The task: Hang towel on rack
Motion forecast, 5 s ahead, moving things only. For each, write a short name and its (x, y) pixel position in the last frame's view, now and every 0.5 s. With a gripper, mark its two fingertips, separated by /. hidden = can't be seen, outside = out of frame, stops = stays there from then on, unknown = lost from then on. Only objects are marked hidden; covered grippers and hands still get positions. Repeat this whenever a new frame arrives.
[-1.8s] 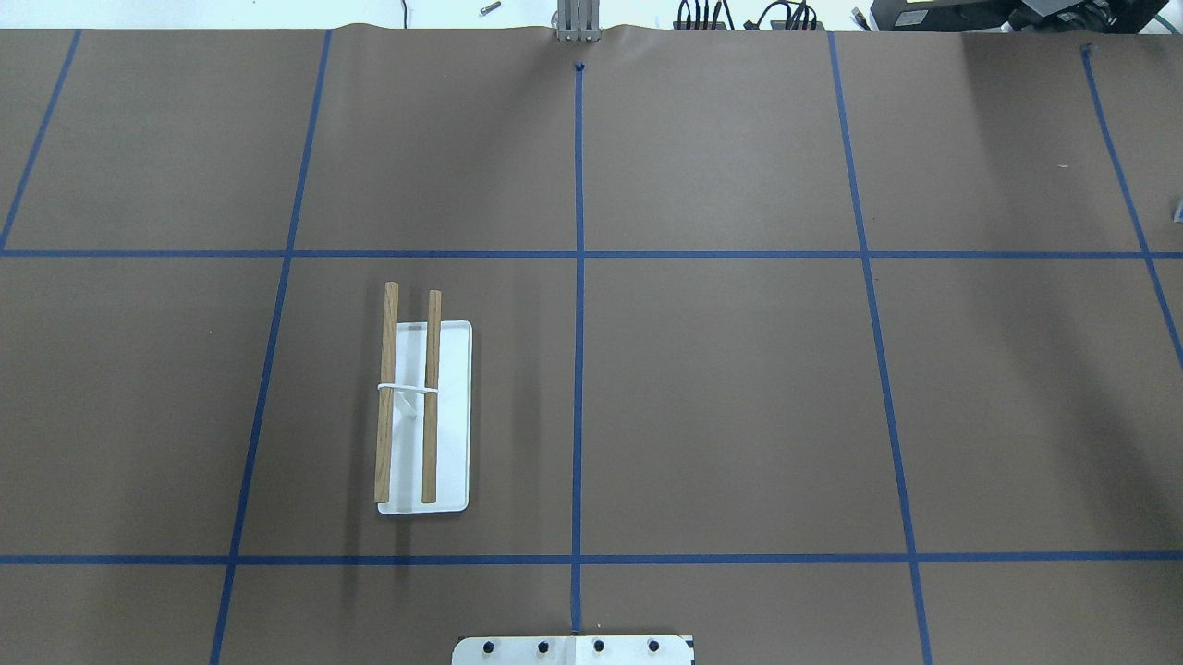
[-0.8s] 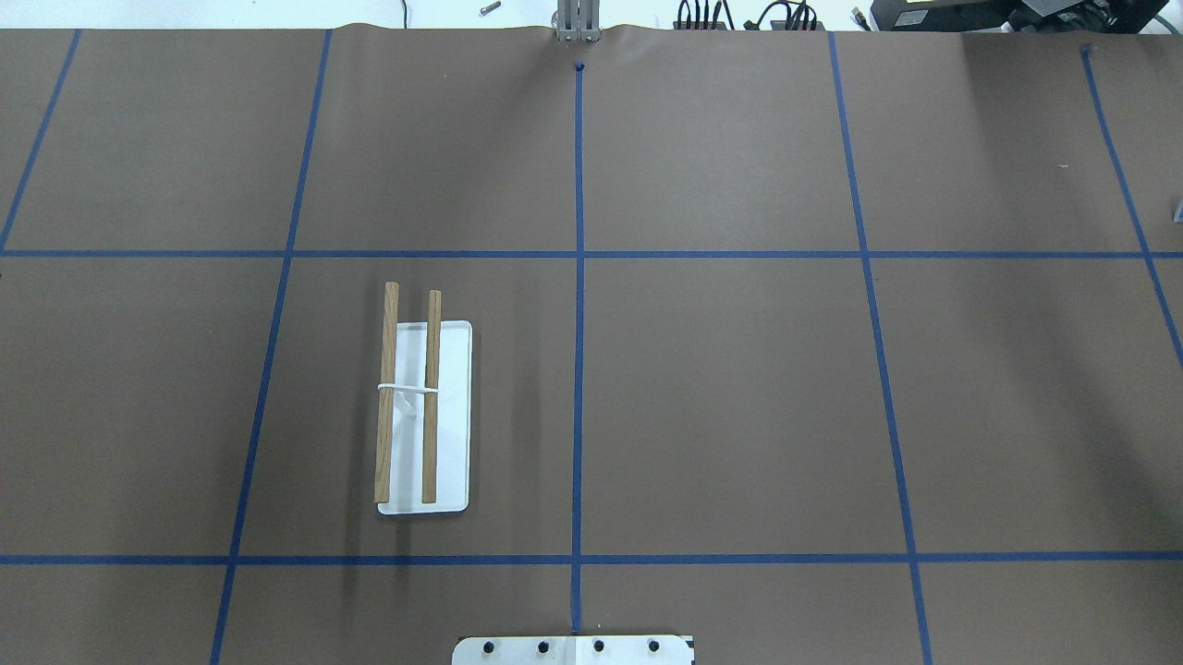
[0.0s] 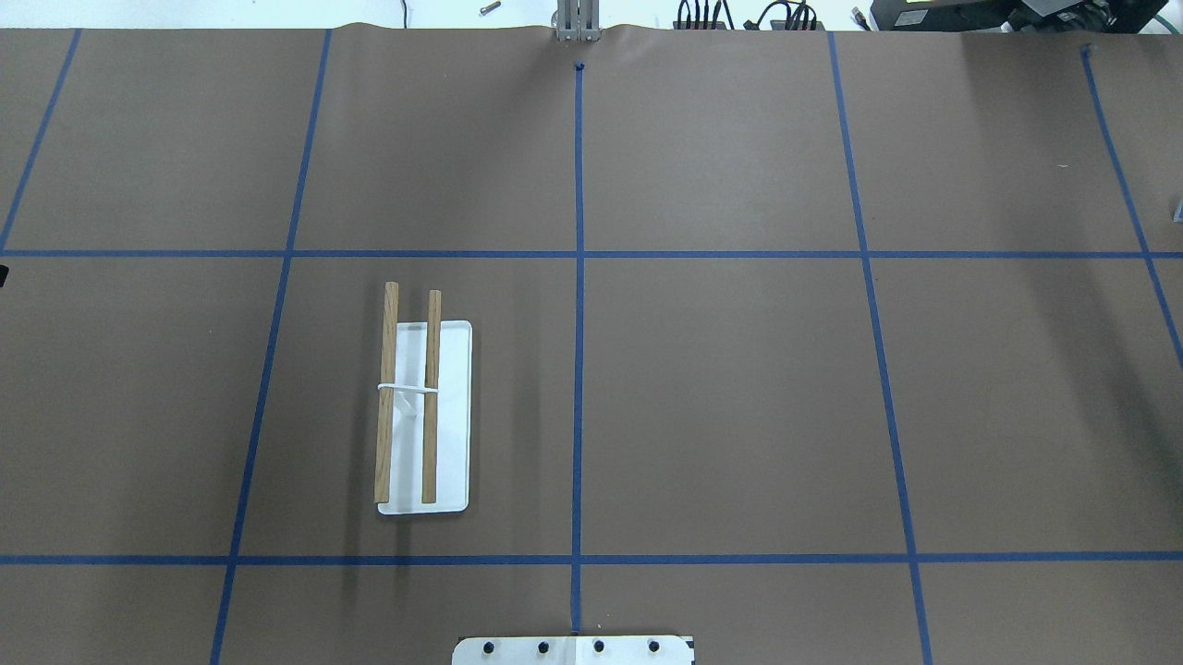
blue towel: (1177, 212) (1177, 212) (1177, 213) (1177, 217) (1177, 221) (1174, 203) (1120, 167) (990, 172) (844, 173) (686, 140) (621, 133)
robot's left gripper: outside outside outside outside outside outside/(4, 275) outside/(61, 203) (128, 157)/(199, 129) (276, 183)/(341, 127) (392, 205)/(432, 125) (473, 222)/(502, 135)
robot's right gripper: outside outside outside outside outside outside outside (1064, 94)/(1067, 93) (883, 83)/(886, 83) (723, 34)/(726, 35) (654, 32)/(657, 33)

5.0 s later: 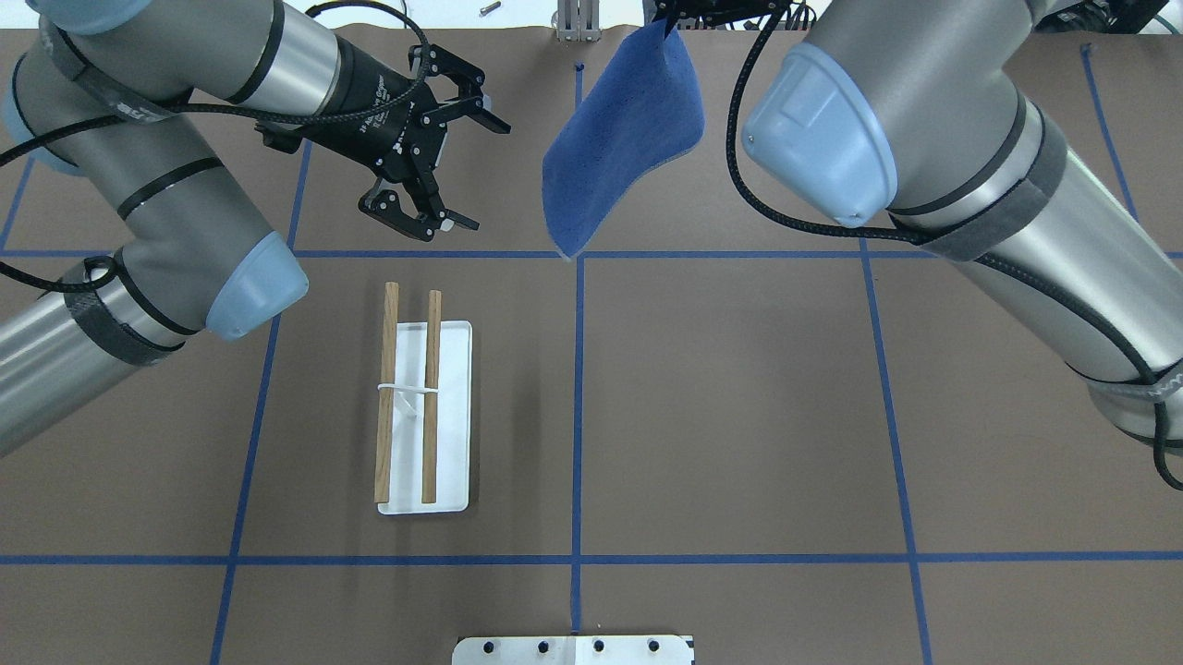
blue towel: (621, 133) (604, 136) (597, 137) (592, 135) (587, 134) (586, 133) (580, 142) (524, 193) (493, 219) (480, 224) (468, 229)
robot's left gripper: (473, 222)/(502, 135) (500, 235)/(530, 147) (505, 229)/(534, 140) (511, 223)/(539, 132) (515, 222)/(542, 131) (521, 216)/(542, 139) (536, 184)/(537, 180) (532, 162)/(532, 160) (509, 151)/(511, 149) (430, 178)/(432, 178) (439, 178)/(440, 179)
robot's right gripper: (654, 32)/(657, 33) (628, 36)/(631, 37) (616, 34)/(618, 35) (611, 32)/(614, 34) (600, 23)/(603, 25) (594, 19)/(597, 21) (596, 21)/(599, 22) (633, 67)/(675, 86) (717, 129)/(813, 168) (743, 138)/(837, 172) (758, 129)/(853, 158)

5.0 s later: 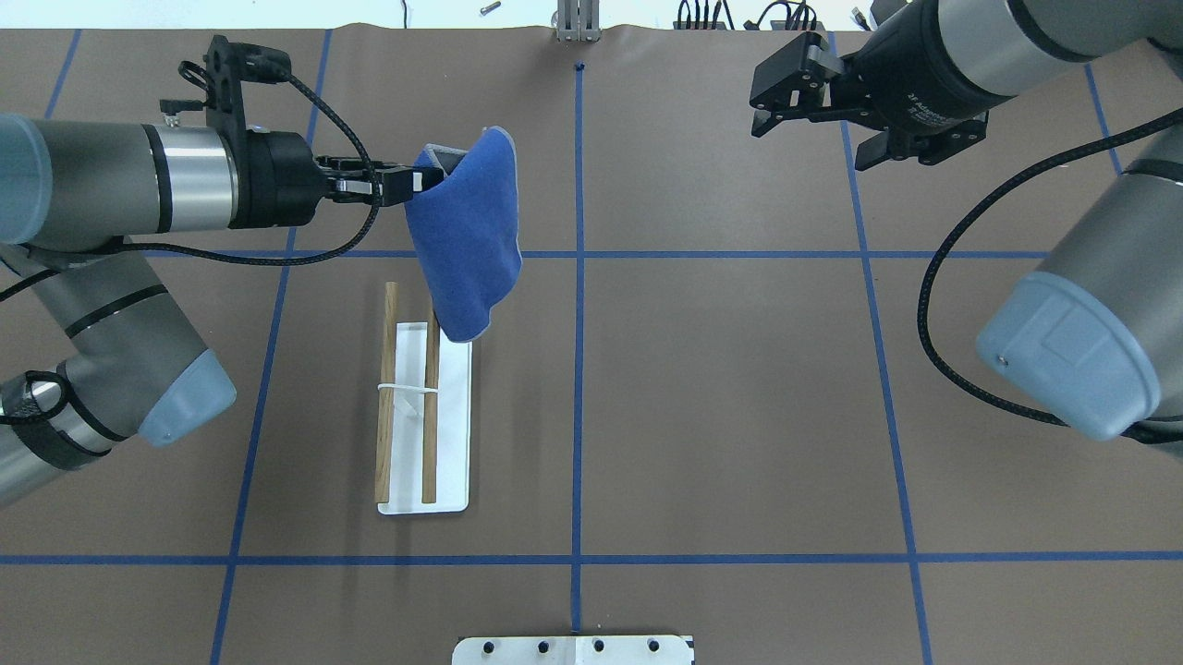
blue towel: (468, 229) (507, 280) (546, 330) (565, 367) (511, 358) (457, 349) (423, 342) (414, 339) (404, 335) (410, 337) (420, 340)
robot's left gripper: (439, 178)/(440, 179) (491, 150)/(492, 151) (563, 240)/(564, 241) (561, 323)/(562, 323) (495, 329)/(496, 329) (430, 296)/(430, 295) (354, 272)/(354, 271) (327, 274)/(327, 273) (300, 288)/(301, 283) (282, 306)/(282, 260) (231, 236)/(244, 195)
robot's right gripper: (758, 129)/(853, 158) (768, 124)/(862, 152) (779, 131)/(873, 159) (789, 139)/(882, 167) (790, 138)/(883, 166) (791, 135)/(884, 163) (791, 135)/(884, 162) (794, 132)/(887, 160) (798, 131)/(891, 159) (809, 130)/(901, 158) (889, 128)/(983, 148)

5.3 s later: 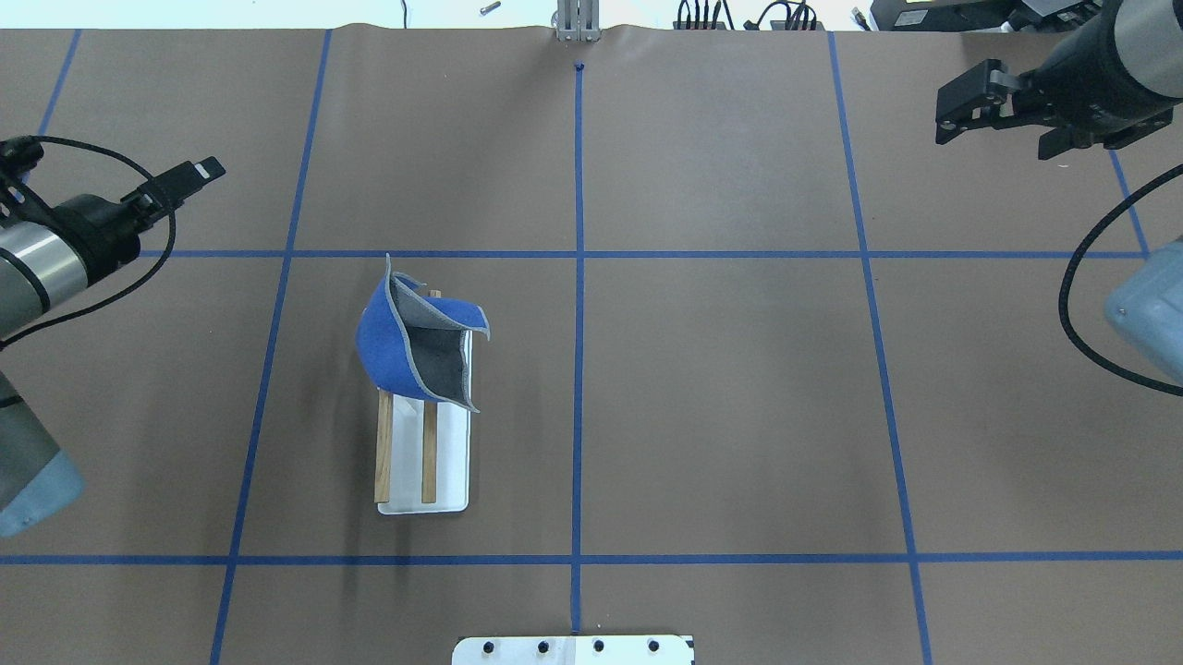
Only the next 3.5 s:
robot's left gripper: (180, 194)/(218, 166) (36, 110)/(113, 115) outside outside outside stops
robot's right gripper: (942, 134)/(1037, 147) (1028, 156)/(1124, 161) (1127, 137)/outside outside outside outside outside outside

